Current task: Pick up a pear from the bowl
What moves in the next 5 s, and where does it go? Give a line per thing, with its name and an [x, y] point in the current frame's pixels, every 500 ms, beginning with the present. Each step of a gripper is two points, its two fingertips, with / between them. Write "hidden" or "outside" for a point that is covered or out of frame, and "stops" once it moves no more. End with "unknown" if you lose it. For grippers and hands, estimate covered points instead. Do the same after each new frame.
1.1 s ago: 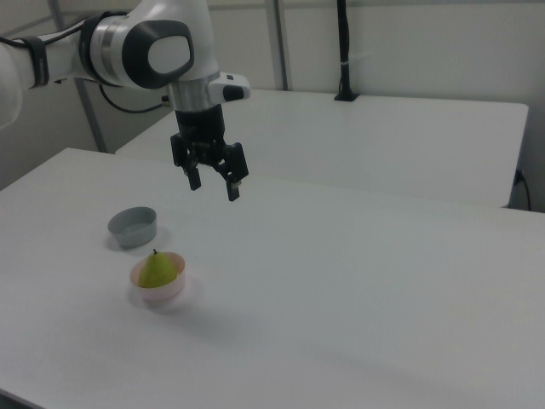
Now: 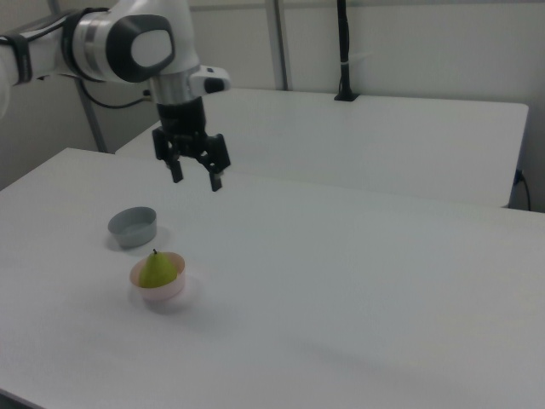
green pear: [158, 273] [158, 273] [158, 273] [159, 273] [159, 273] [160, 273] [158, 263] [164, 251] [189, 244] [214, 237] [230, 242]
gripper: [217, 190]/[181, 182] [165, 178]/[128, 176] [169, 213]/[130, 212] [174, 252]/[136, 253] [177, 263]/[140, 266] [175, 272]/[142, 276] [174, 273]/[145, 276] [165, 239]/[134, 243] [176, 218]/[144, 221] [236, 224]/[203, 224] [251, 259]/[220, 260]

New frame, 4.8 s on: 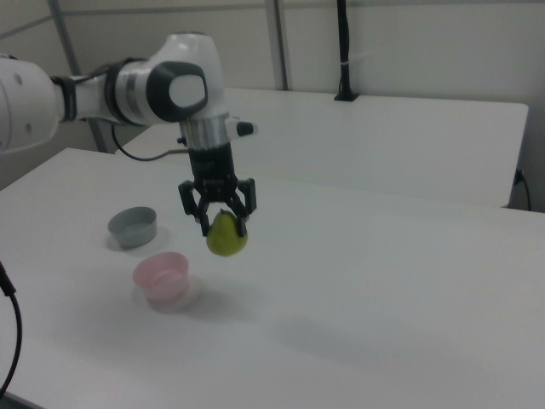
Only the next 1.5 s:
green pear: [227, 233] [234, 251] [241, 269] [245, 279]
gripper: [242, 236]/[210, 236] [254, 274]/[223, 274] [259, 274]/[219, 275] [251, 221]/[213, 221]

